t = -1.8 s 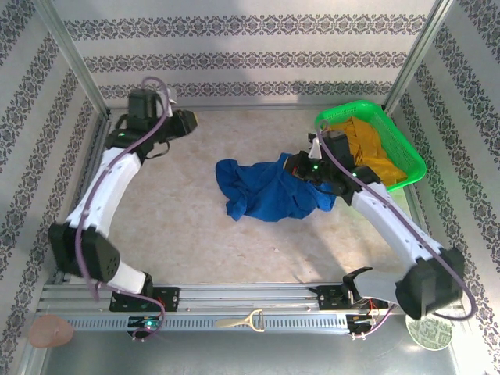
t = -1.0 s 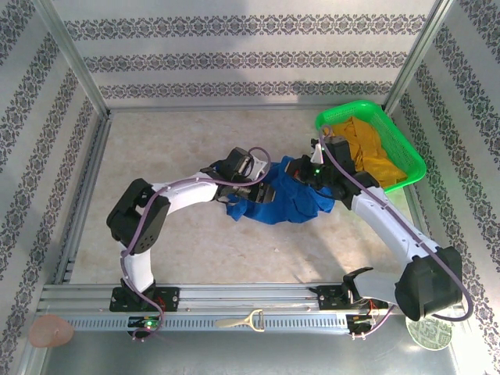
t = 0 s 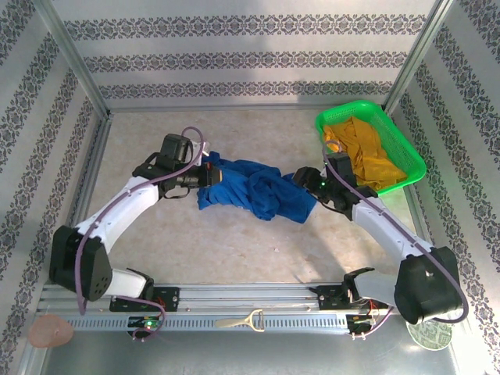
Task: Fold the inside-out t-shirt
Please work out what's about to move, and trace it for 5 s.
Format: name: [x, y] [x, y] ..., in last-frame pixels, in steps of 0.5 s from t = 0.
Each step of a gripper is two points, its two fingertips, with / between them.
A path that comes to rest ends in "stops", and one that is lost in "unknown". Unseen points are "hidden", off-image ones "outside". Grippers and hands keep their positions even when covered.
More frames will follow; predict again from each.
blue t-shirt: [257, 187] [256, 187] [252, 188] [247, 195] [246, 199] [246, 199] [247, 196] stops
robot's left gripper: [221, 178]/[221, 178] [222, 181]/[222, 181] [206, 179]/[206, 179] [199, 187]/[207, 184] [246, 187]/[259, 195] [252, 195]/[257, 199] [263, 168]/[263, 168] [267, 173]/[267, 174] [240, 156]/[241, 156] [224, 161]/[235, 159] [232, 175]/[248, 176]
robot's right gripper: [296, 177]/[307, 186] [250, 190]/[271, 190] [276, 195]/[278, 195] [287, 194]/[288, 194] [285, 193]/[286, 194] [286, 194]/[287, 195] [281, 186]/[297, 193] [271, 187]/[289, 192] [269, 178]/[270, 178] [267, 181]/[267, 181] [266, 181]/[266, 181]

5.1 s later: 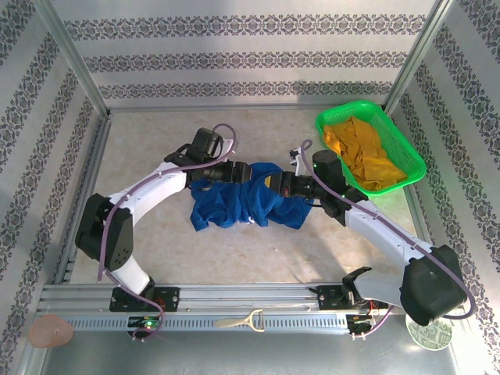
robot's left gripper: [234, 174]/[249, 175] [247, 176]/[261, 180] [255, 171]/[256, 171] [252, 160]/[253, 160] [252, 160]/[253, 160] [252, 161]/[253, 161] [247, 158]/[248, 158] [240, 165]/[240, 164] [242, 164]/[242, 164] [239, 165]/[240, 164] [222, 155]/[231, 152]
robot's right gripper: [266, 181]/[266, 181] [266, 181]/[266, 181] [276, 177]/[283, 181] [278, 177]/[293, 188] [254, 170]/[265, 181] [258, 167]/[267, 177] [258, 180]/[258, 180] [268, 218]/[282, 220] [253, 173]/[271, 174] [258, 171]/[259, 172] [261, 166]/[261, 166]

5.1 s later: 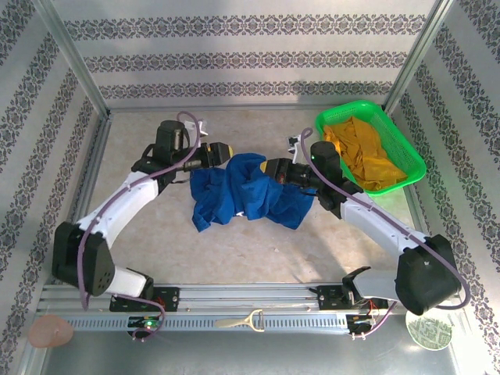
blue t-shirt: [249, 191] [249, 191] [250, 189] [250, 186] [251, 184] [251, 184] [252, 184] [252, 185] [253, 185] [253, 184] [252, 177]
robot's left gripper: [222, 154]/[232, 153] [237, 174]/[252, 175] [259, 180]/[259, 180] [244, 155]/[244, 155] [247, 147]/[248, 147] [248, 146]/[248, 146] [235, 141]/[240, 138] [239, 157]/[249, 160] [244, 160]/[256, 164] [252, 151]/[252, 151] [253, 136]/[253, 136]
robot's right gripper: [261, 166]/[261, 166] [260, 165]/[261, 165] [264, 162]/[264, 162] [272, 173]/[280, 179] [270, 151]/[283, 154] [263, 151]/[264, 151] [261, 139]/[261, 139] [263, 143]/[263, 143] [263, 145]/[263, 145] [273, 145]/[274, 146] [279, 145]/[289, 152]

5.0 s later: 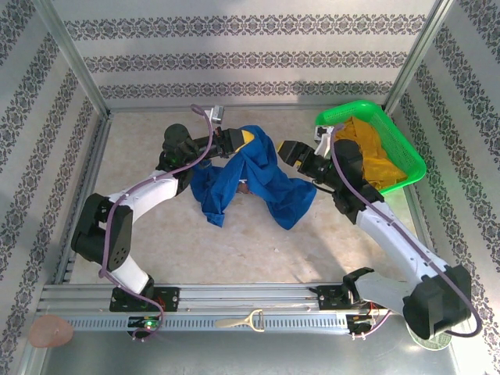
blue t-shirt: [252, 177] [252, 175] [252, 175] [252, 175] [258, 170] [258, 177] [261, 175] [261, 175] [267, 155] [267, 117] [255, 102]
robot's left gripper: [253, 136]/[253, 136] [252, 134]/[252, 134] [252, 134]/[252, 134] [252, 134]/[252, 134] [242, 136]/[244, 133] [229, 158]/[241, 157] [205, 210]/[219, 203] [201, 220]/[213, 214] [206, 176]/[206, 176] [151, 31]/[151, 31] [138, 29]/[138, 29]
robot's right gripper: [279, 145]/[289, 152] [264, 153]/[274, 158] [265, 148]/[273, 150] [264, 143]/[264, 144] [274, 108]/[274, 108] [272, 117]/[272, 118] [287, 110]/[287, 110] [287, 110]/[287, 110] [312, 96]/[312, 97] [386, 46]/[386, 46] [385, 41]/[385, 41]

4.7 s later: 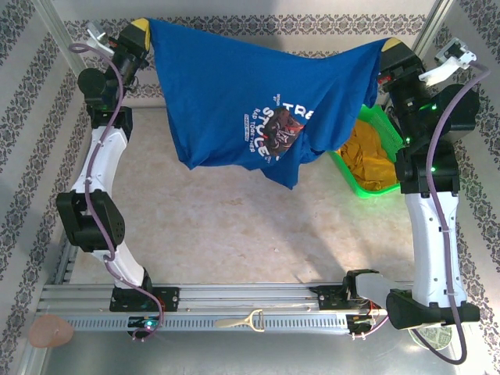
blue t-shirt: [264, 102] [248, 103] [248, 131] [258, 89] [251, 148] [245, 185] [244, 186] [244, 186] [244, 186] [254, 168] [257, 169]
robot's left gripper: [143, 21]/[143, 21] [113, 8]/[113, 8] [158, 64]/[158, 64] [139, 9]/[139, 9] [168, 173]/[168, 173] [153, 151]/[167, 141] [187, 138]/[202, 136] [184, 128]/[200, 127] [194, 132]/[198, 131] [195, 108]/[195, 108] [192, 134]/[204, 132]
robot's right gripper: [392, 41]/[392, 41] [374, 34]/[374, 35] [335, 49]/[335, 49] [356, 2]/[356, 2] [257, 195]/[258, 195] [292, 158]/[307, 167] [275, 138]/[292, 146] [279, 139]/[297, 147] [282, 149]/[287, 152] [289, 117]/[290, 117] [282, 181]/[284, 182]

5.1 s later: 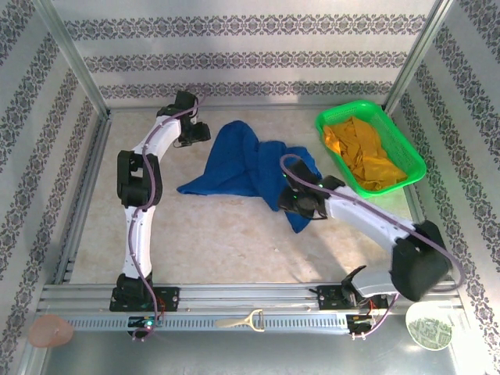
blue t-shirt: [258, 170] [260, 173] [260, 173] [259, 178] [263, 184] [266, 186] [267, 159] [255, 86] [250, 155] [249, 178] [248, 178]
robot's left gripper: [192, 140]/[205, 138] [213, 115]/[227, 112] [217, 132]/[232, 129] [218, 133]/[233, 131] [225, 133]/[241, 131] [233, 138]/[246, 137] [241, 126]/[242, 126] [170, 18]/[170, 18] [184, 185]/[185, 185] [164, 187]/[176, 180] [176, 197]/[189, 194]
robot's right gripper: [283, 202]/[295, 206] [289, 153]/[308, 164] [296, 164]/[297, 164] [312, 205]/[313, 206] [319, 209]/[320, 209] [326, 204]/[326, 205] [316, 148]/[317, 148] [328, 20]/[328, 20] [298, 215]/[299, 215] [314, 218]/[314, 219] [315, 210]/[315, 210]

